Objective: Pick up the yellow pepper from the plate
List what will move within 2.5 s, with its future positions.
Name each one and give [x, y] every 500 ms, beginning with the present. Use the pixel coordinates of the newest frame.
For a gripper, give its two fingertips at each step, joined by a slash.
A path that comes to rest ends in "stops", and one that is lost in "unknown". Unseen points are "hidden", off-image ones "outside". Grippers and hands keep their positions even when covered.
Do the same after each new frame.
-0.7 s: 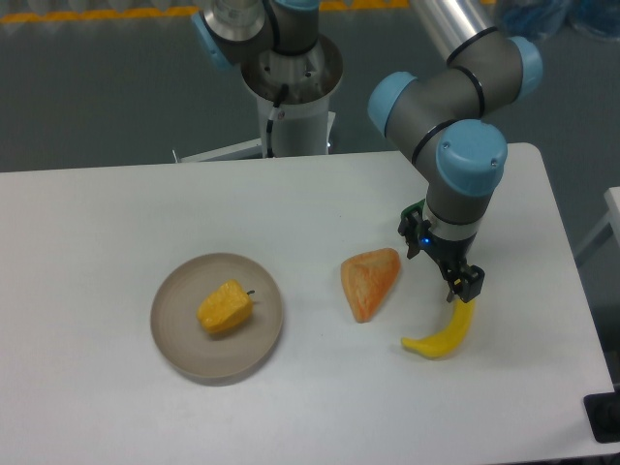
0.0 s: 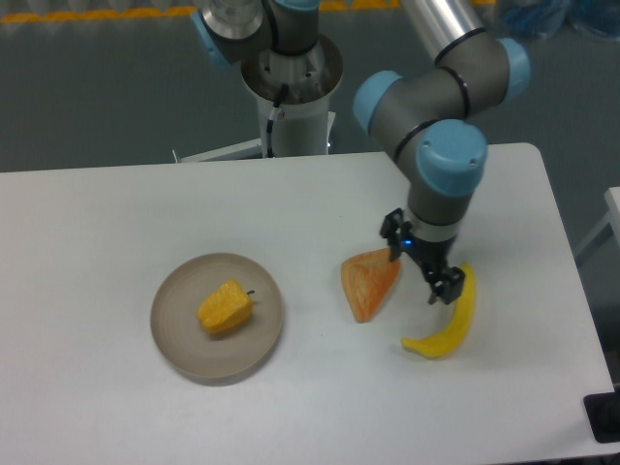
yellow bell pepper: [226, 307] [226, 307] [226, 307] [230, 306] [250, 304] [270, 301]
gripper: [439, 297]/[402, 258] [332, 303]/[296, 265] [263, 322]/[230, 286] [239, 316]/[207, 280] [239, 322]/[208, 287] [232, 303]/[226, 297]

